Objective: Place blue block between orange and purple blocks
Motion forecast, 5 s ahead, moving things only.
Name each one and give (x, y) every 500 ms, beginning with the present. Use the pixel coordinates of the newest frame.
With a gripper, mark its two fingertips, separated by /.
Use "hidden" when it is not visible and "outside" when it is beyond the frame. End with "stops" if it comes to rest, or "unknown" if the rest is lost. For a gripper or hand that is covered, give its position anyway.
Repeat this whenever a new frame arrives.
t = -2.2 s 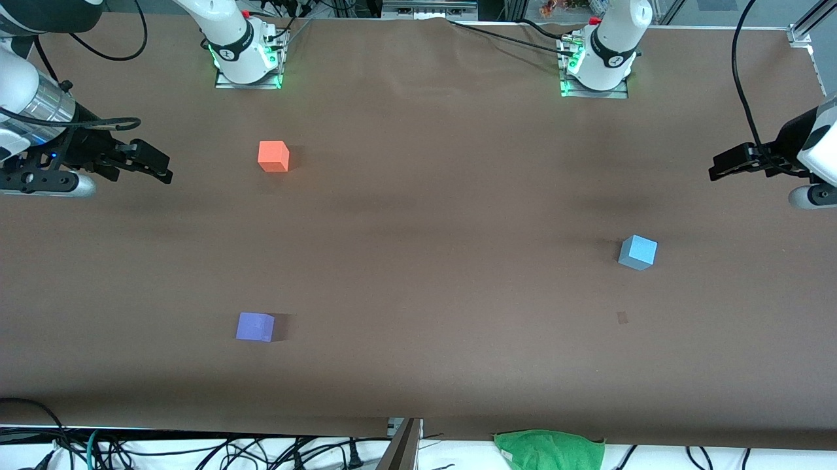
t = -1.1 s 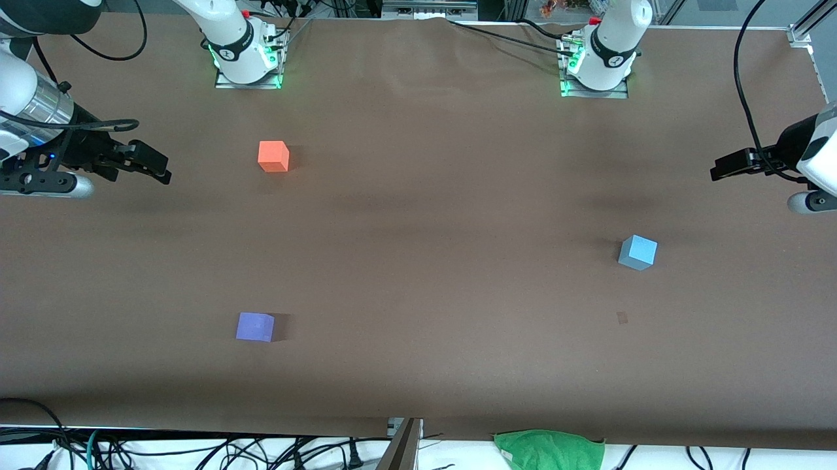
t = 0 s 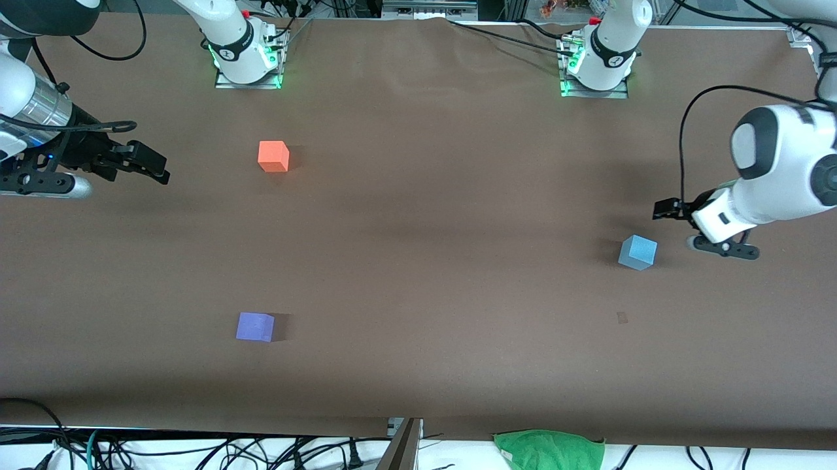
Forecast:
light blue block: (637, 252) (637, 252) (637, 252) (637, 253) (631, 257) (564, 255) (502, 251) (443, 244) stops
robot's left gripper: (653, 215)/(690, 222) (636, 227)/(671, 238) (628, 239)/(661, 252) (620, 237)/(652, 249) (625, 247)/(644, 254) (555, 247)/(574, 251) (474, 232)/(494, 232) (430, 234)/(449, 233) (427, 245)/(461, 242) (499, 266)/(537, 255) (617, 257)/(662, 249)

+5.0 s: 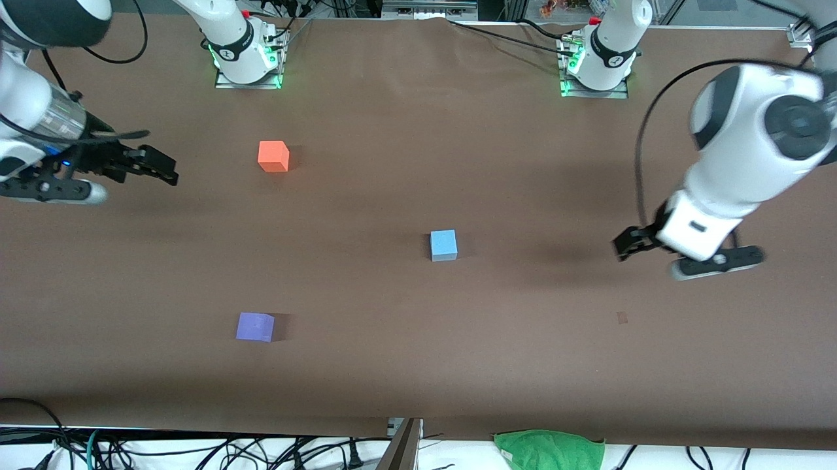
light blue block: (443, 244) (443, 244) (443, 244) (443, 244) (443, 244) (443, 244) (440, 246) (389, 248) (308, 249) (267, 233) (267, 233)
robot's left gripper: (623, 255)/(669, 247) (703, 213)/(749, 207) (725, 185)/(774, 181) (712, 167)/(763, 166) (708, 169)/(758, 168) (709, 176)/(760, 174) (712, 178)/(762, 176) (714, 183)/(765, 181) stops
robot's right gripper: (128, 179)/(176, 181) (233, 201)/(278, 193) (359, 238)/(398, 232) (424, 240)/(459, 240) (429, 240)/(463, 240) (423, 247)/(455, 247) (428, 248)/(450, 248) (375, 267)/(397, 267) (286, 260)/(309, 260) (252, 232)/(273, 232) (255, 236)/(275, 236)

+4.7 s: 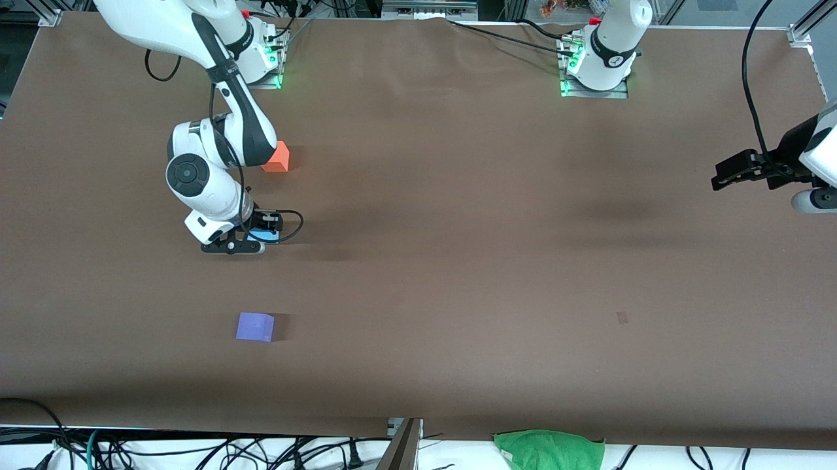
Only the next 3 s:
robot's right gripper: (252, 231)/(273, 231) (256, 236)/(276, 236) (251, 236)/(281, 237) (245, 238)/(280, 236) (214, 200)/(256, 195) (168, 145)/(214, 139) (117, 163)/(166, 157)

